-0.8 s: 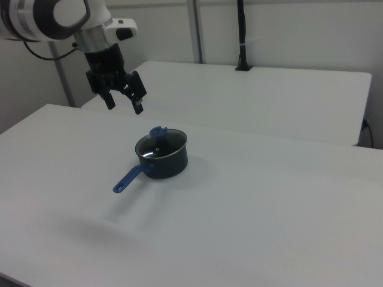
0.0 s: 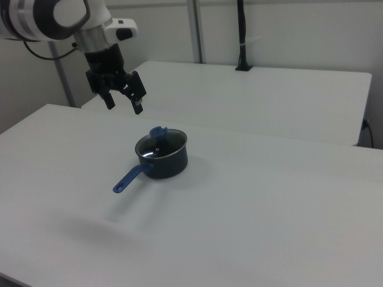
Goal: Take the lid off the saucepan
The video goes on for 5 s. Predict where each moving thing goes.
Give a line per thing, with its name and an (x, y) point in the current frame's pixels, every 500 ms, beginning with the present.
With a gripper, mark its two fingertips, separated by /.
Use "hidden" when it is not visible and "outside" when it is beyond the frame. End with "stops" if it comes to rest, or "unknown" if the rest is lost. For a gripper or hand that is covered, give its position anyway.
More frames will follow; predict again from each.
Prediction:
glass lid with blue knob: (161, 143) (161, 143) (161, 143) (161, 143) (160, 141) (159, 139) (163, 152) (173, 189) (179, 216) (175, 225) (174, 228)
gripper: (139, 112)/(114, 107) (143, 115)/(117, 111) (170, 118)/(148, 112) (169, 125)/(150, 117) (169, 134)/(151, 126) (164, 135)/(153, 129) (164, 128)/(152, 122) (184, 161)/(165, 159) (186, 214)/(168, 210) (184, 215)/(160, 209) (182, 150)/(156, 145)

